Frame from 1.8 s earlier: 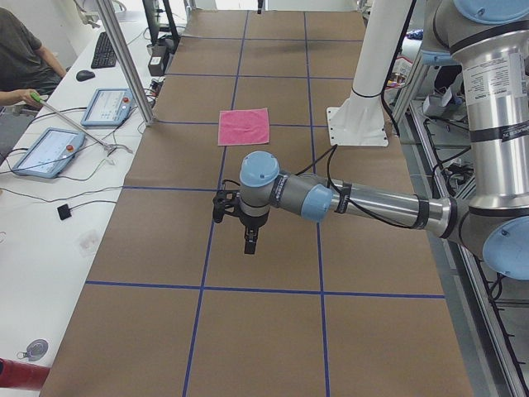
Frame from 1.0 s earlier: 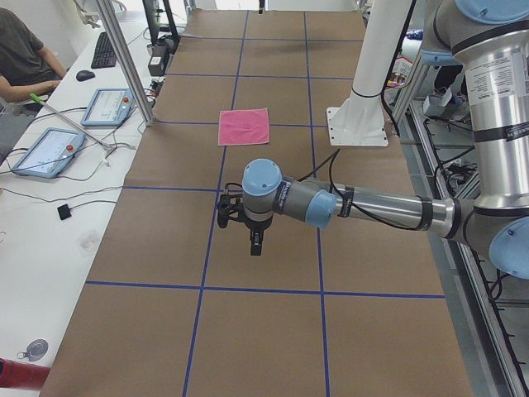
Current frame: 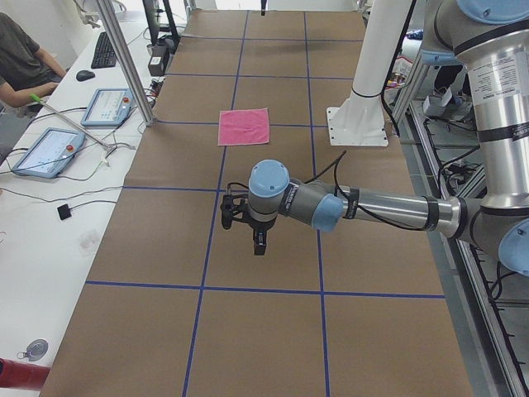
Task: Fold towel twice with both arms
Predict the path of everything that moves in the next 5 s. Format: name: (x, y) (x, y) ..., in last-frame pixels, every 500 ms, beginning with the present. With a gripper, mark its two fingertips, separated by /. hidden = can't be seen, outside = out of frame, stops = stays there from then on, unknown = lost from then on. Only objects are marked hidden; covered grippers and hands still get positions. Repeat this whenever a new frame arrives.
robot's left gripper: (257, 249)/(257, 222) (254, 245)/(255, 217) (248, 233)/(248, 207) (246, 219)/(243, 194) (244, 194)/(239, 171) (248, 160)/(241, 141) (254, 150)/(246, 132) stops
robot's right gripper: (264, 16)/(264, 10) (263, 23)/(264, 18) (256, 47)/(259, 43) (256, 77)/(263, 73) (258, 96)/(267, 93) (257, 106)/(266, 102) (259, 109)/(266, 106) (260, 109)/(266, 107) (261, 110)/(267, 108) stops

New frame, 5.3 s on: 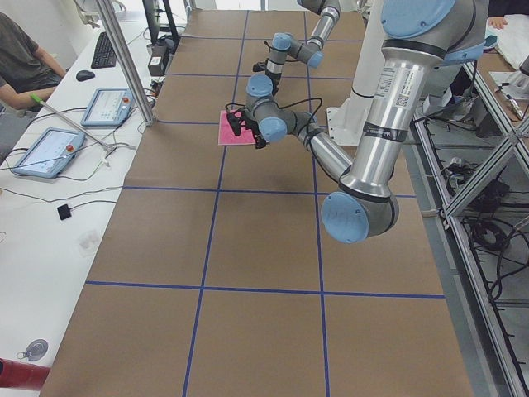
robot's left gripper: (257, 147)/(248, 130) (267, 141)/(257, 124) (272, 139)/(263, 124) (272, 142)/(265, 129) (273, 144)/(266, 133) (272, 144)/(267, 135) (271, 143)/(267, 136) (270, 140)/(269, 139) (270, 136)/(270, 135) (262, 124)/(262, 123) (243, 123)/(243, 122)
robot's right gripper: (265, 106)/(265, 106) (269, 104)/(269, 104) (273, 105)/(273, 105) (273, 104)/(273, 104) (274, 104)/(274, 104) (274, 104)/(274, 104) (274, 104)/(274, 104) (273, 104)/(273, 104) (273, 102)/(273, 102) (271, 97)/(271, 97) (257, 94)/(257, 94)

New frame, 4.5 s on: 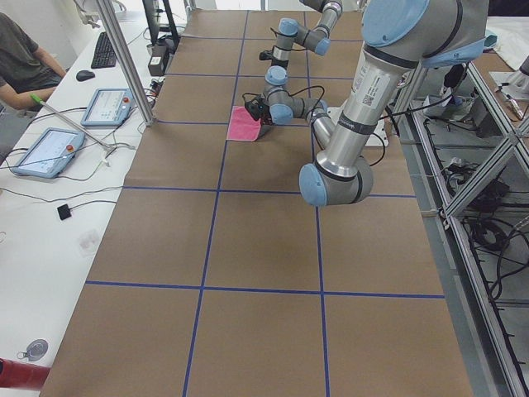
pink and grey towel: (250, 122) (246, 122) (242, 122) (239, 122) stops
robot's left gripper: (263, 124)/(263, 124) (244, 122)/(244, 122) (235, 126)/(235, 126) (233, 128)/(233, 128) (230, 130)/(230, 130) (231, 134)/(224, 127) (232, 133)/(220, 120) (233, 131)/(221, 117) stops
robot's right gripper: (272, 97)/(272, 97) (257, 94)/(258, 94) (243, 95)/(243, 95) (237, 98)/(237, 98) (234, 97)/(235, 97) (227, 96)/(238, 94) (226, 94)/(241, 93) (234, 102)/(248, 100) (238, 105)/(250, 102) stops

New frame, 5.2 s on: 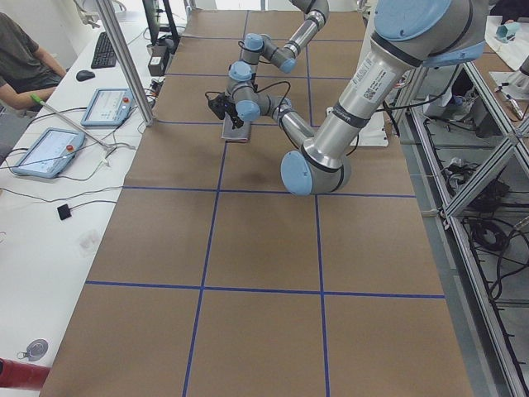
robot's right gripper: (237, 106)/(248, 103) (237, 106)/(247, 104) (242, 106)/(243, 106) (245, 101)/(246, 101) (251, 103)/(253, 102) (243, 104)/(250, 103) (240, 106)/(248, 104) (239, 107)/(245, 105) (242, 107)/(243, 106) (244, 103)/(245, 103) (257, 104)/(257, 104)

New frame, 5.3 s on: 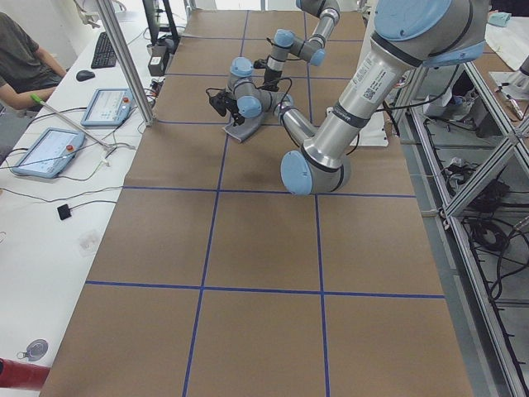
pink and grey towel: (247, 122) (252, 124) (256, 126) (259, 128) (261, 129) stops
robot's left gripper: (234, 125)/(222, 111) (234, 125)/(222, 111) (236, 124)/(223, 110) (240, 126)/(227, 111) (241, 127)/(228, 113) (243, 127)/(230, 113) (254, 128)/(242, 114) (276, 135)/(264, 122) (284, 134)/(275, 125) (291, 134)/(283, 127) (291, 132)/(287, 129)
robot's right gripper: (264, 105)/(264, 105) (269, 109)/(269, 109) (276, 111)/(276, 111) (281, 115)/(281, 115) (282, 119)/(282, 119) (276, 118)/(282, 116) (261, 99)/(273, 96) (253, 91)/(265, 88) stops

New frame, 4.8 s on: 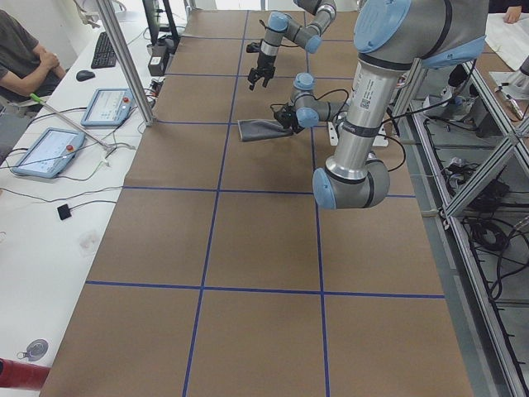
robot's left gripper: (292, 134)/(285, 128) (288, 130)/(288, 130) (288, 135)/(288, 135) (291, 139)/(288, 135) (295, 141)/(284, 129) (292, 141)/(283, 128) (289, 143)/(280, 129) (287, 144)/(278, 130) (286, 147)/(278, 133) (287, 147)/(279, 134) (285, 144)/(281, 139)

